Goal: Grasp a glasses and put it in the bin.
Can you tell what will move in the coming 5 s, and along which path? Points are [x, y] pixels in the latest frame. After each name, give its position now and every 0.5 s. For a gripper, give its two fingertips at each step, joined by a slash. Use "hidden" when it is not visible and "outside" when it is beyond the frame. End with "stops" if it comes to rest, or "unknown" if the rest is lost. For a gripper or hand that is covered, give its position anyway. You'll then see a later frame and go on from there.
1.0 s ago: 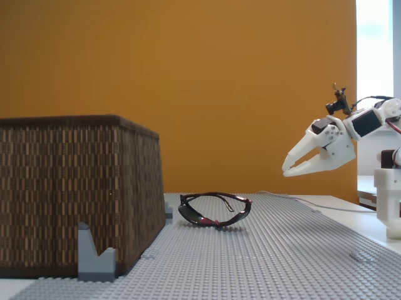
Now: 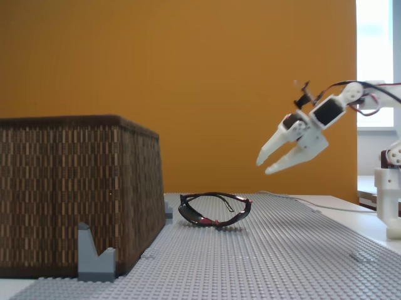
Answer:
black and red sunglasses: [215, 211] [215, 211] [215, 211] [235, 207] [225, 182] [223, 119] [182, 86] [143, 109] hidden hidden hidden
white robot gripper: [258, 164]/[266, 172] [237, 182]/[256, 193] [223, 196]/[244, 204] [228, 200]/[232, 200] [220, 168]/[223, 170] [218, 95]/[220, 99] [176, 51]/[176, 57] [141, 58]/[148, 88] [137, 75]/[152, 113] [152, 92]/[174, 124] [242, 66]/[249, 105]

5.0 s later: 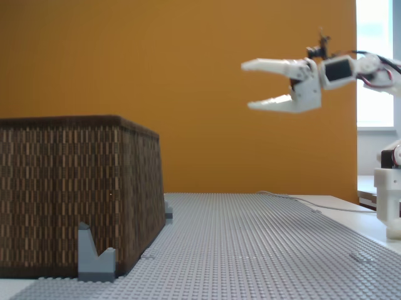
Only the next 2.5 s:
white robot gripper: [242, 66]/[249, 105] [277, 100]/[284, 132] [283, 105]/[290, 136] [284, 108]/[291, 137] [286, 115]/[294, 142] [286, 118]/[294, 145]

